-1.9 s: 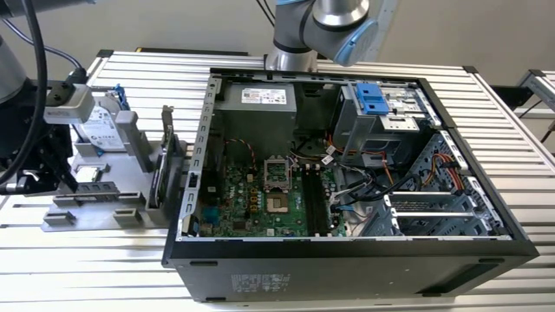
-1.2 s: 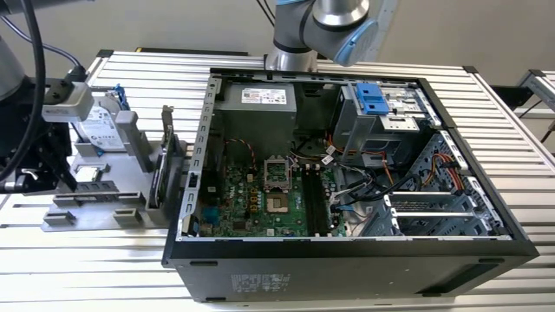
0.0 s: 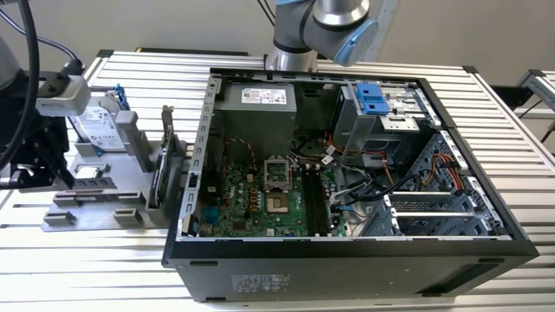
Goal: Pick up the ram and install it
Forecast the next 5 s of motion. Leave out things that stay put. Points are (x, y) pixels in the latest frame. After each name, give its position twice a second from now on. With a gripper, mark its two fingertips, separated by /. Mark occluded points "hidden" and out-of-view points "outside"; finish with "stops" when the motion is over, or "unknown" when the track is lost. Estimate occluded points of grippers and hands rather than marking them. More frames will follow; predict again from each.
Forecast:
RAM stick: (65, 185) (63, 182) (62, 179) (59, 177) (57, 174) (54, 172) (52, 169) (49, 166) (46, 163) (44, 160) (42, 157)
gripper: (65, 187)/(65, 187) (63, 184)/(63, 184) (61, 182)/(61, 182) (59, 179)/(59, 179) (57, 177)/(57, 177) (55, 175)/(55, 175) (52, 171)/(52, 171) (49, 168)/(49, 168) (46, 165)/(46, 165) (43, 162)/(43, 162) (41, 159)/(41, 159)

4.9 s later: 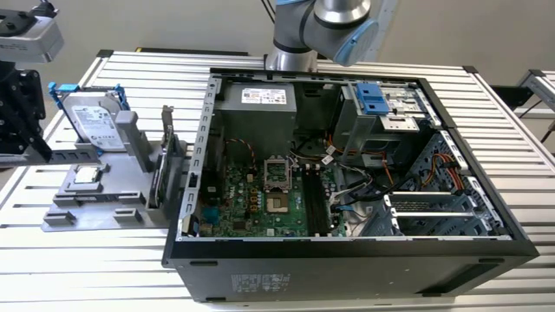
RAM stick: (43, 158) (39, 155) (37, 152) (34, 149) (31, 146) (27, 141) (24, 138) (20, 134) (17, 130) (13, 126) (10, 122)
gripper: (41, 159)/(41, 159) (39, 157)/(39, 157) (36, 154)/(36, 154) (34, 151)/(34, 151) (31, 147)/(31, 147) (27, 144)/(27, 144) (24, 139)/(24, 139) (20, 135)/(20, 135) (16, 131)/(16, 131) (13, 127)/(13, 127) (10, 123)/(10, 123)

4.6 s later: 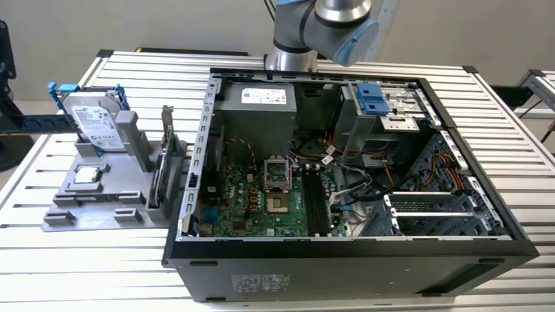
RAM stick: (12, 125) (9, 122) (6, 119) (3, 116) (3, 115) (9, 115) (17, 115) (22, 115) (27, 115) (31, 115) (36, 115)
gripper: (12, 126)/(12, 126) (9, 123)/(9, 123) (6, 119)/(6, 119) (4, 116)/(4, 116) (3, 116)/(3, 116) (6, 116)/(6, 116) (17, 116)/(17, 116) (23, 116)/(23, 116) (27, 116)/(27, 116) (31, 116)/(31, 116) (36, 117)/(36, 117)

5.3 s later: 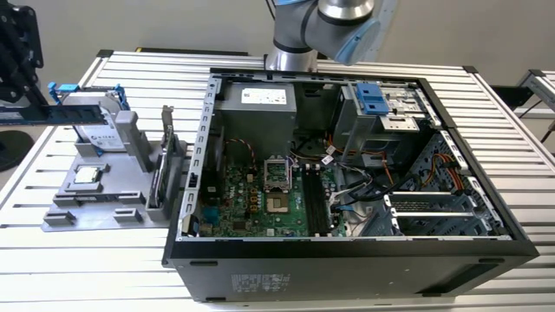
RAM stick: (38, 115) (42, 115) (45, 115) (49, 115) (52, 115) (55, 115) (58, 116) (62, 116) (64, 116) (67, 116) (69, 116)
gripper: (38, 117)/(38, 117) (42, 117)/(42, 117) (46, 117)/(46, 117) (50, 117)/(50, 117) (53, 117)/(53, 117) (57, 117)/(57, 117) (60, 117)/(60, 117) (63, 117)/(63, 117) (66, 117)/(66, 117) (69, 117)/(69, 117) (72, 117)/(72, 117)

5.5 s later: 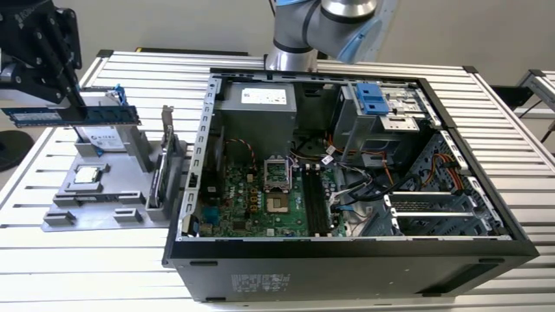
RAM stick: (72, 116) (74, 116) (77, 116) (81, 116) (84, 116) (87, 116) (90, 116) (94, 116) (97, 116) (103, 116) (108, 117)
gripper: (75, 117)/(75, 117) (78, 117)/(78, 117) (81, 117)/(81, 117) (85, 117)/(85, 117) (88, 117)/(88, 117) (91, 117)/(91, 117) (93, 118)/(93, 118) (96, 118)/(96, 118) (101, 118)/(101, 118) (106, 118)/(106, 118) (112, 118)/(112, 118)

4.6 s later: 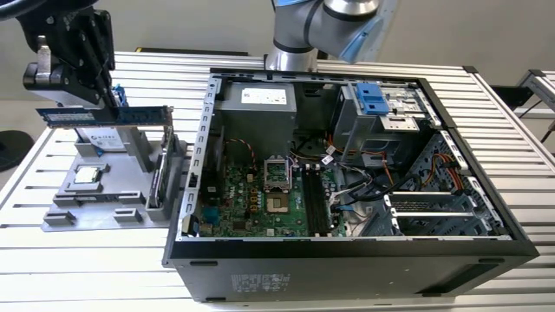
RAM stick: (104, 116) (109, 117) (114, 117) (119, 117) (123, 117) (127, 117) (131, 117) (135, 117) (139, 117) (143, 117) (148, 117)
gripper: (107, 118)/(107, 118) (113, 118)/(113, 118) (118, 118)/(118, 118) (122, 118)/(122, 118) (126, 118)/(126, 118) (131, 118)/(131, 118) (135, 118)/(135, 118) (139, 118)/(139, 118) (144, 118)/(144, 118) (148, 118)/(148, 118) (152, 119)/(152, 119)

